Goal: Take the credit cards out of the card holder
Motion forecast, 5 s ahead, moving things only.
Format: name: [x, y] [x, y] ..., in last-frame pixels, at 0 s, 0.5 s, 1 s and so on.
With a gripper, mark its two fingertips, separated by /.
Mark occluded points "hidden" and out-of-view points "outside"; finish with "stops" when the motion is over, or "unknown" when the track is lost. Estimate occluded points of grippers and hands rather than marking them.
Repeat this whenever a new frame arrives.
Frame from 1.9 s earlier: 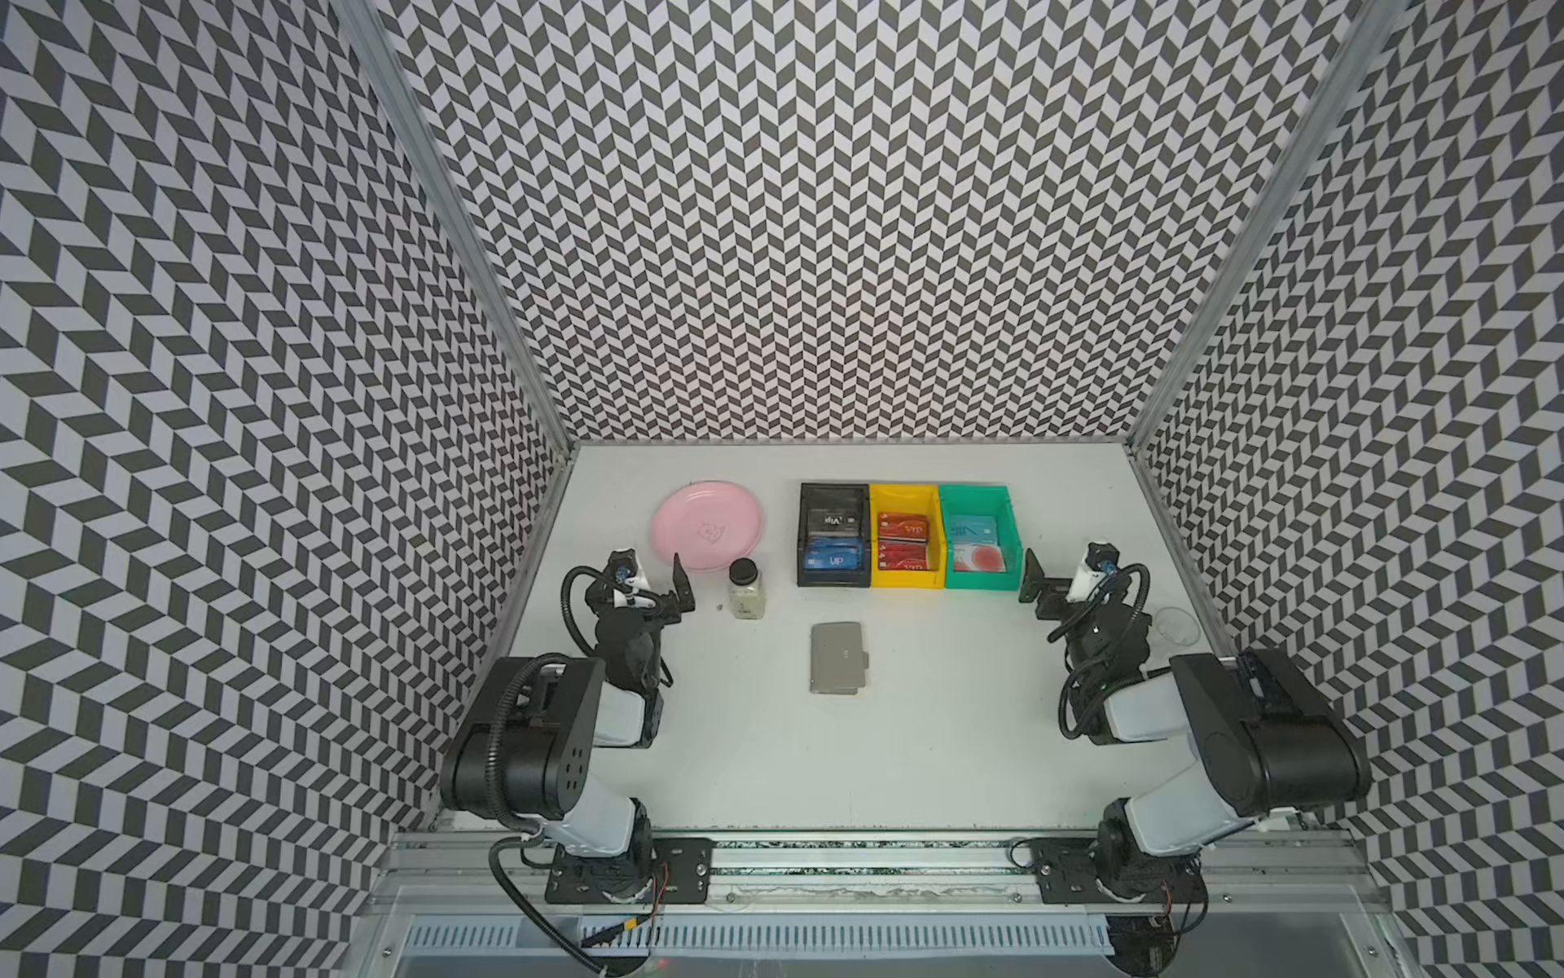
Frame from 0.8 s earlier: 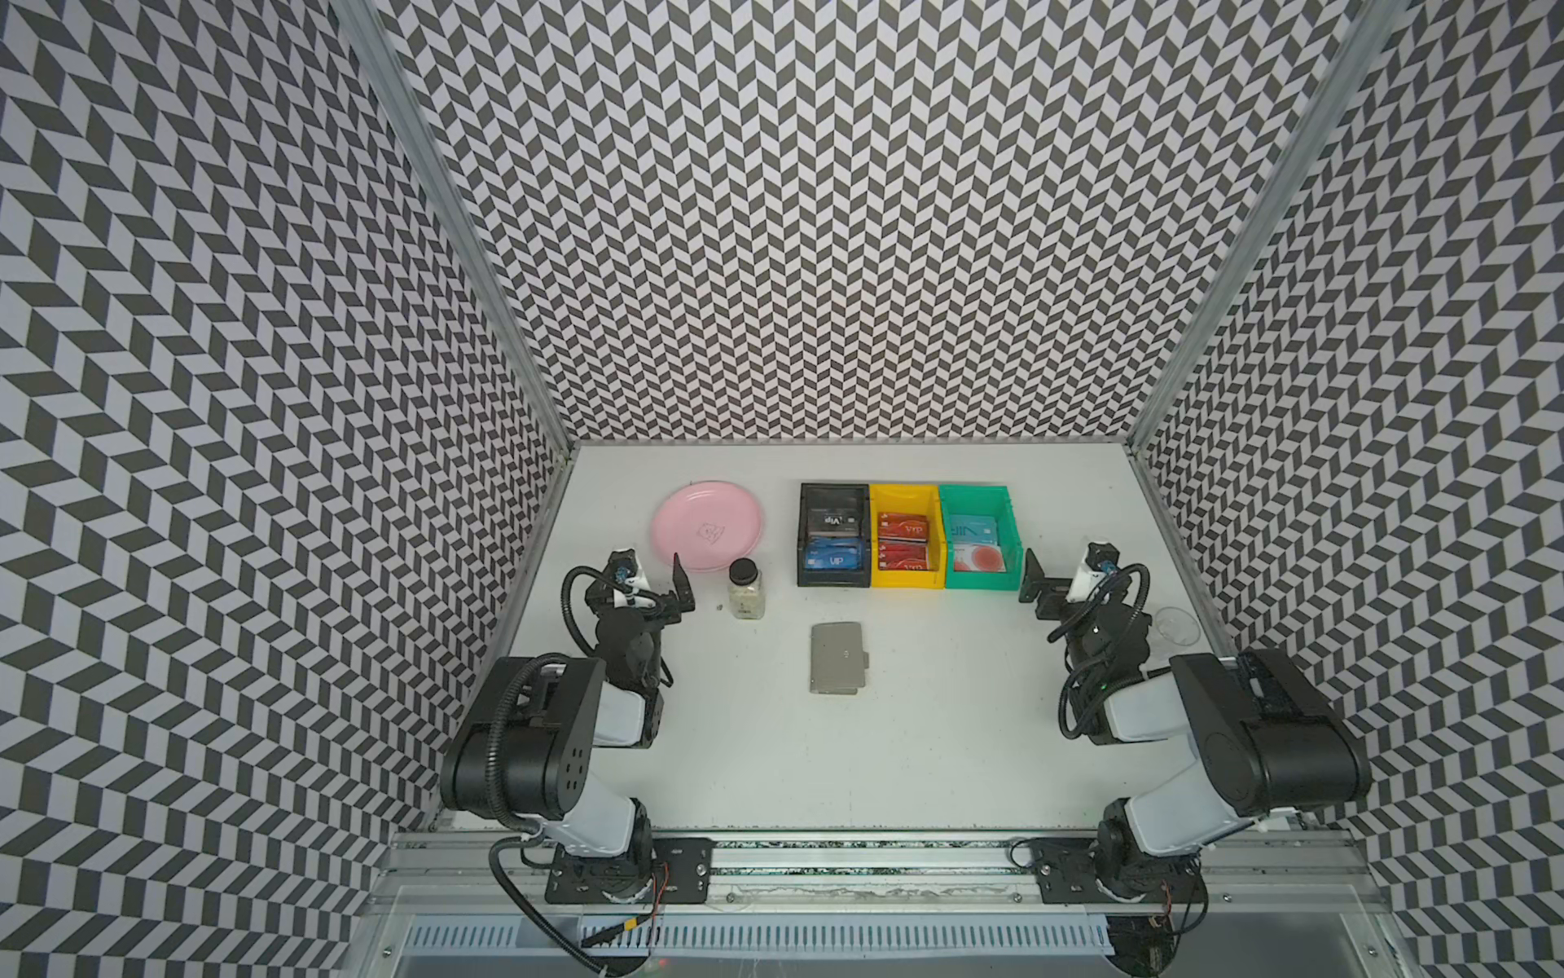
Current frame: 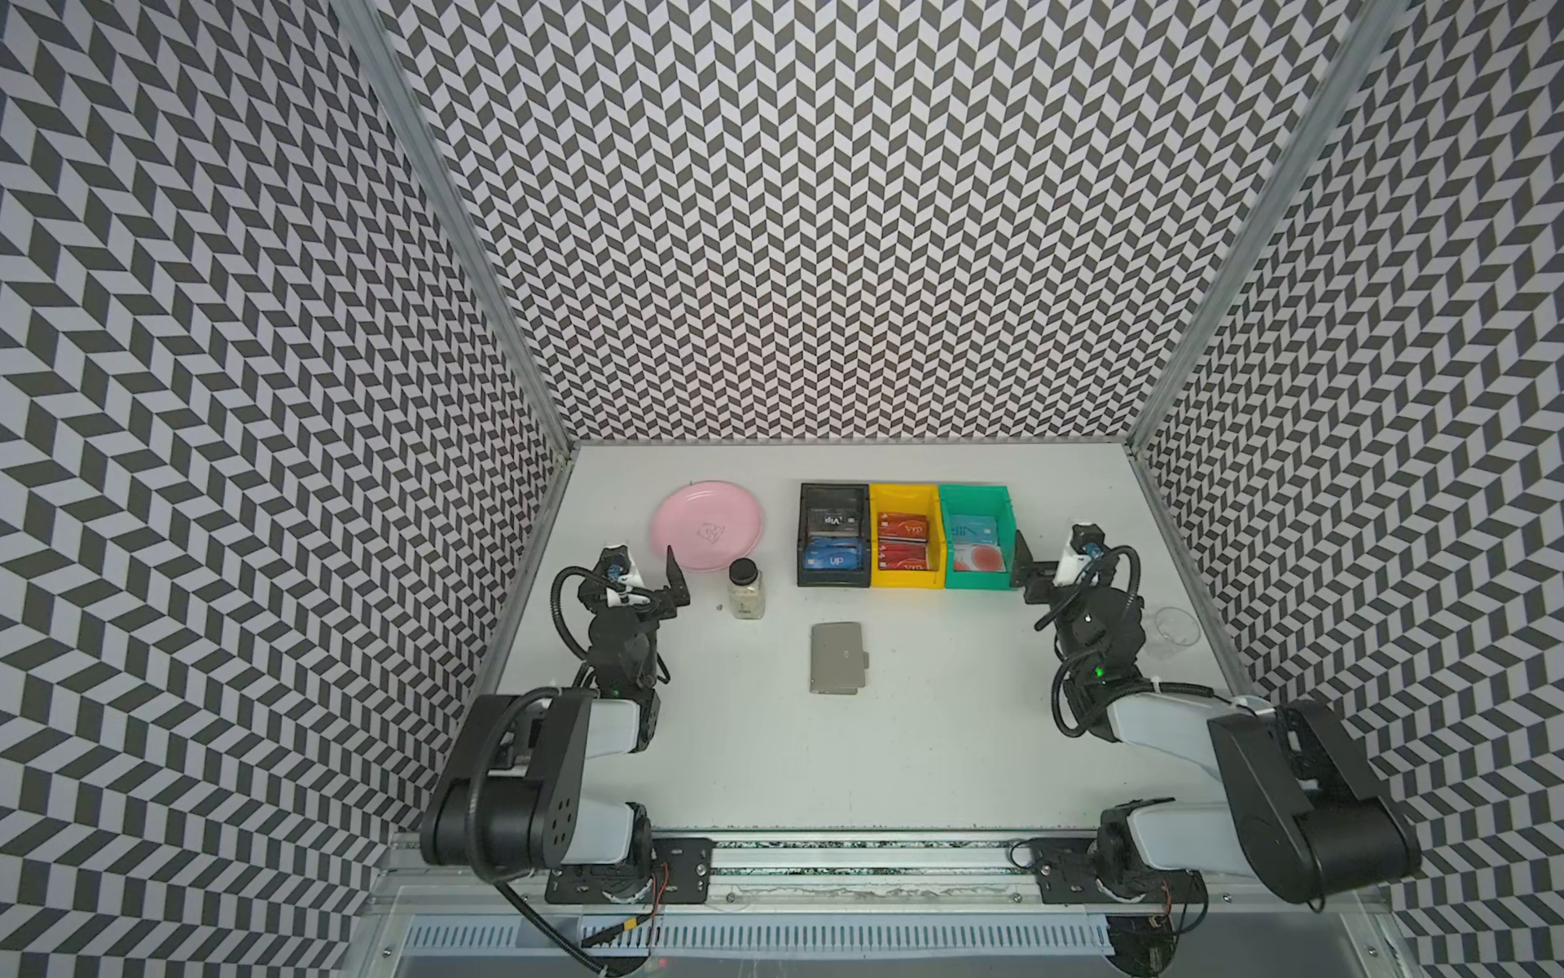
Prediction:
left gripper: [670, 548]/[606, 548] [731, 543]/[679, 531] [779, 616]/[760, 614] [802, 650]/[797, 645] [808, 658]/[804, 653] [816, 664]/[814, 659] [828, 667]/[826, 663] [828, 661]/[826, 656] [796, 637]/[794, 632] [781, 642]/[779, 637] [780, 648]/[778, 644]
right gripper: [1017, 531]/[1083, 528] [911, 570]/[955, 550] [870, 636]/[894, 621] [863, 645]/[870, 638] [854, 645]/[859, 640] [848, 646]/[852, 642] [844, 650]/[847, 645] [835, 648]/[838, 643] [820, 651]/[822, 647] [802, 669]/[805, 664] [793, 681]/[795, 676]

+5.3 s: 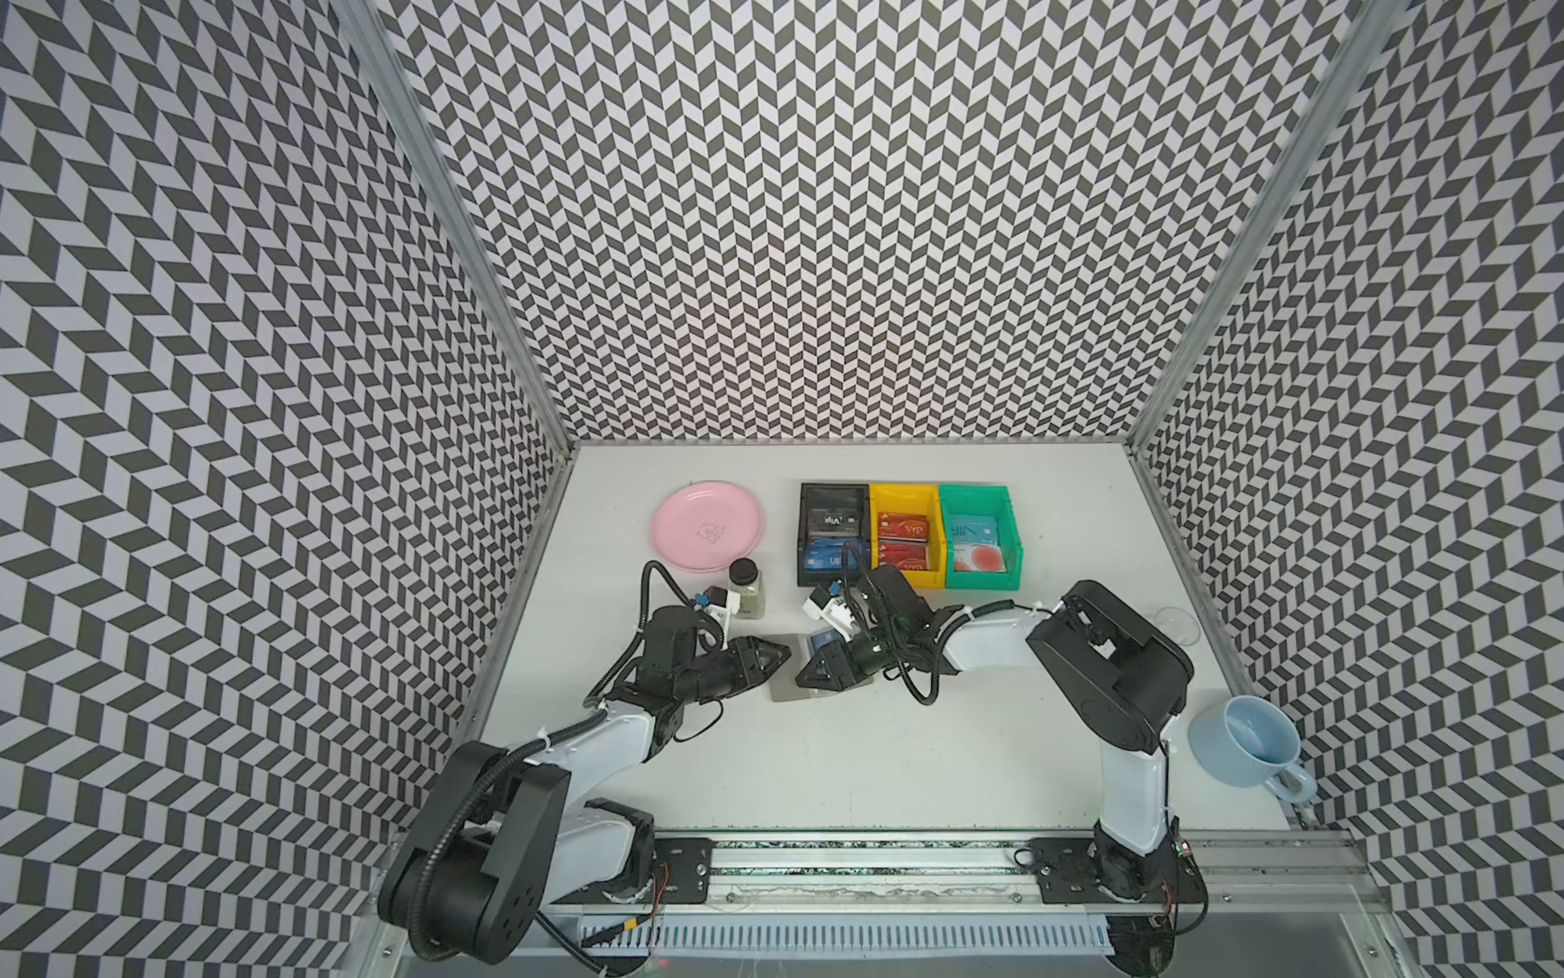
left gripper: [792, 653]/[789, 648] [789, 670]/[787, 665] [791, 668]/[789, 663] [802, 669]/[799, 664] [813, 665]/[810, 659] stops
right gripper: [794, 682]/[797, 677] [800, 679]/[803, 674] [820, 646]/[823, 642] [837, 650]/[840, 645] stops

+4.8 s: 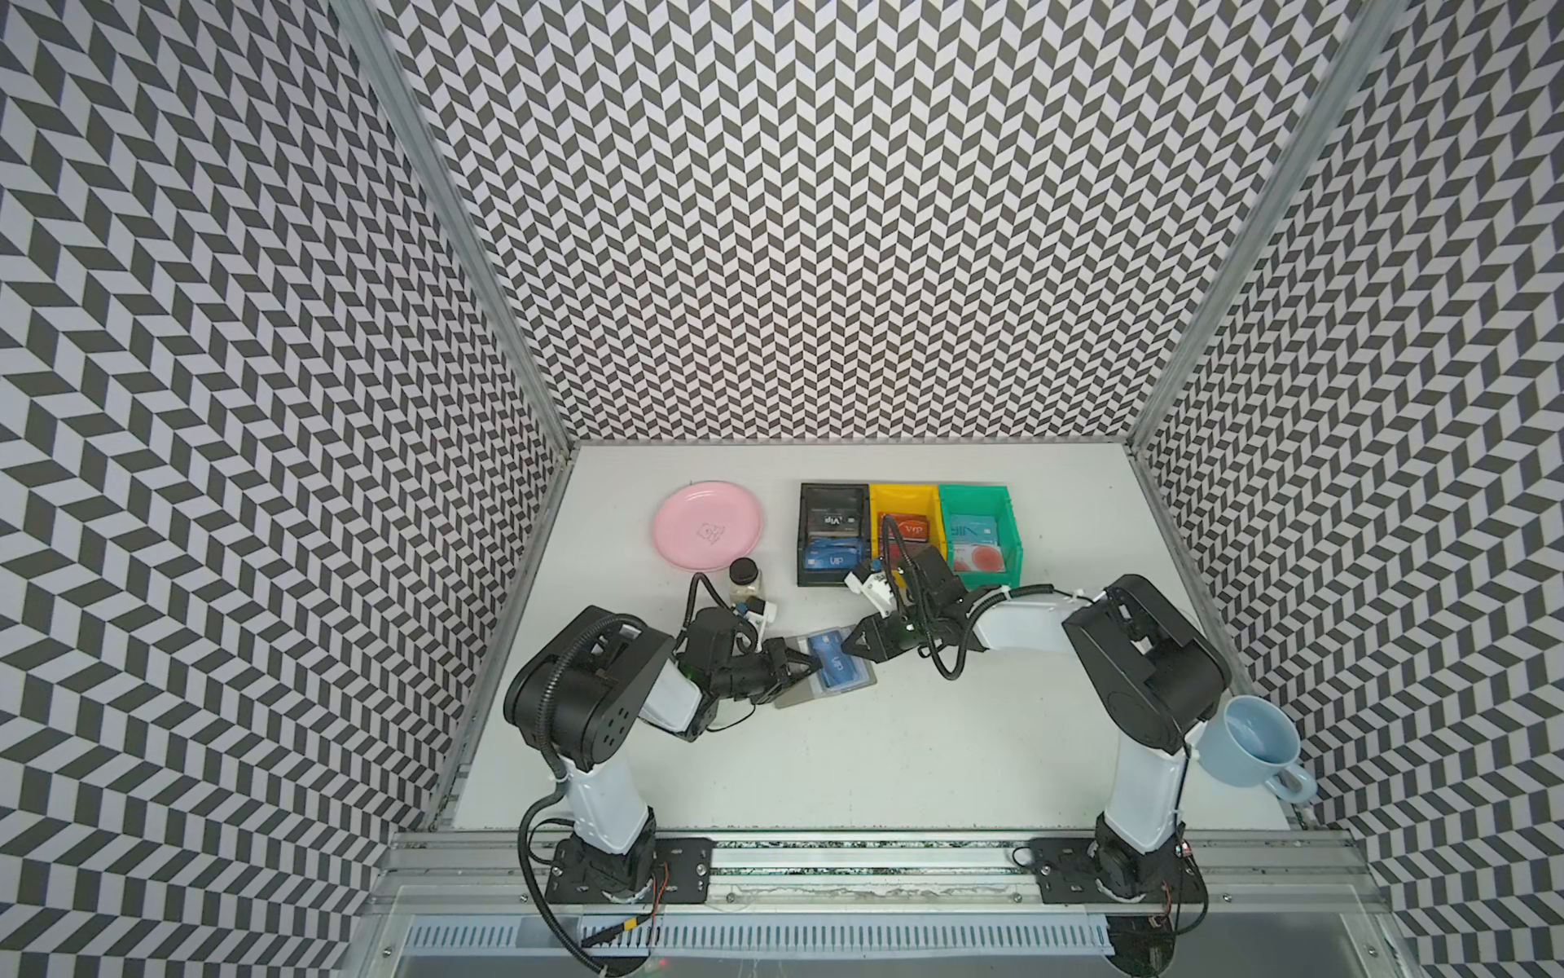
blue credit card: [836, 660] [836, 660] [834, 660] [822, 660] [806, 657] [790, 651] [803, 637] [806, 636] [811, 636] [816, 621] [833, 538]
left gripper: [824, 665]/[819, 658] [822, 663]/[819, 660] [819, 663]/[817, 660] [809, 667]/[806, 665] [795, 667]/[793, 665] [780, 661]/[778, 658] [793, 646]/[791, 644] stops
right gripper: [841, 648]/[843, 643] [841, 648]/[843, 643] [841, 648]/[843, 643] [839, 648]/[841, 643] [838, 648]/[841, 643] [840, 655]/[843, 650] [827, 644]/[834, 630] [819, 645]/[826, 628] [817, 641]/[820, 635] [818, 626]/[821, 621] [840, 543]/[842, 538]

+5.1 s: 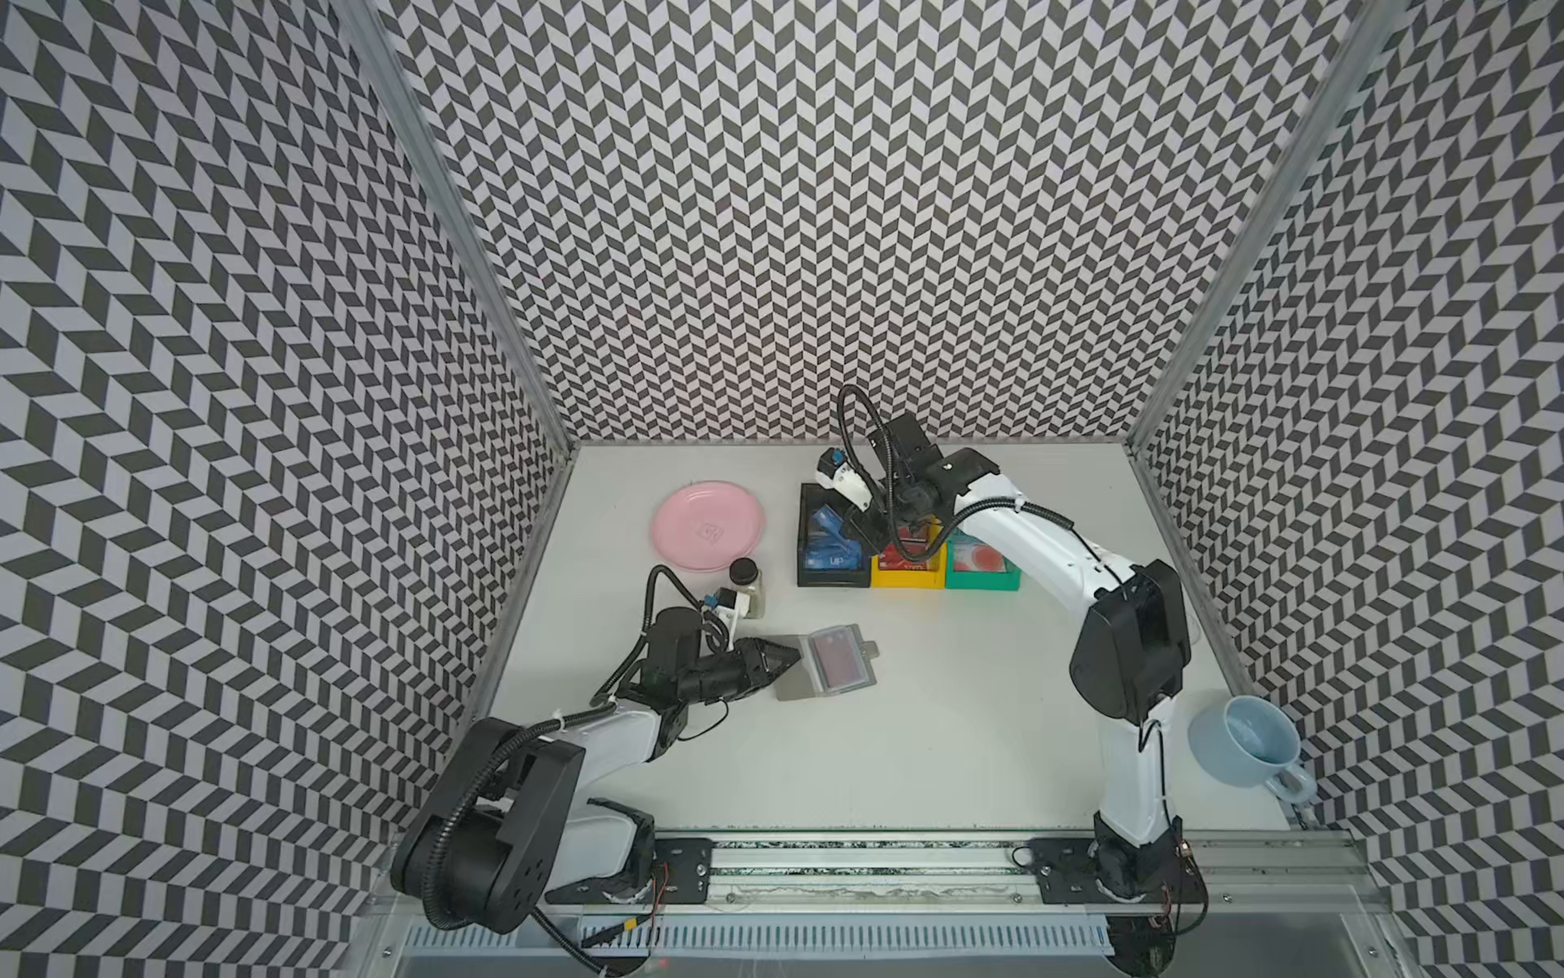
blue credit card: [836, 526] [832, 546] stops
right gripper: [843, 531]/[845, 526] [839, 553]/[842, 548] [835, 563]/[837, 558] [833, 566]/[837, 559] [833, 567]/[838, 557] [836, 567]/[841, 552] [840, 566]/[847, 552] [865, 587]/[872, 577] [859, 625]/[864, 619] [854, 648]/[859, 643] [849, 648]/[854, 643]

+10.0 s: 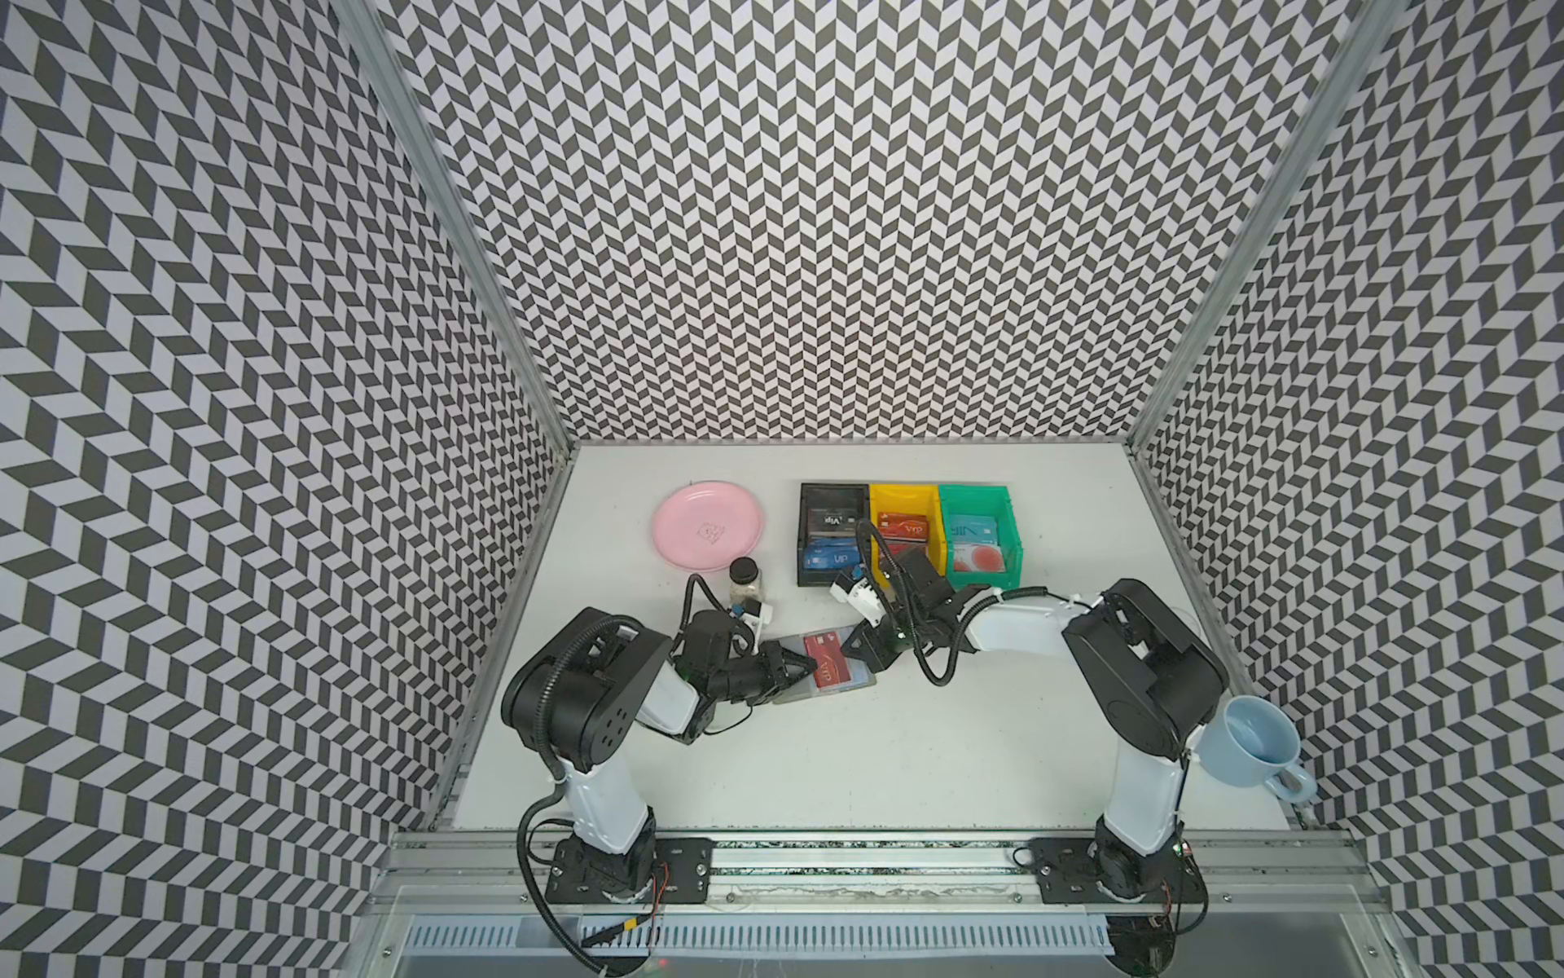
red credit card: [828, 658] [826, 658] [826, 658] [826, 658] [826, 658] [821, 658] [798, 665] [783, 667] [771, 654] [770, 641] [782, 631]
left gripper: [816, 663]/[814, 660] [812, 667]/[809, 662] [811, 667]/[807, 660] [814, 665]/[809, 658] [816, 663]/[813, 658] [807, 663]/[805, 660] [788, 674]/[786, 672] [771, 675]/[768, 672] [763, 661]/[760, 659] [760, 651]/[758, 648] [772, 641]/[770, 638]
right gripper: [841, 648]/[843, 643] [841, 648]/[843, 643] [841, 648]/[843, 643] [841, 648]/[843, 643] [841, 648]/[843, 643] [838, 648]/[841, 643] [836, 650]/[838, 645] [833, 650]/[836, 645] [829, 657]/[831, 652] [838, 656]/[840, 651] [833, 619]/[838, 609]

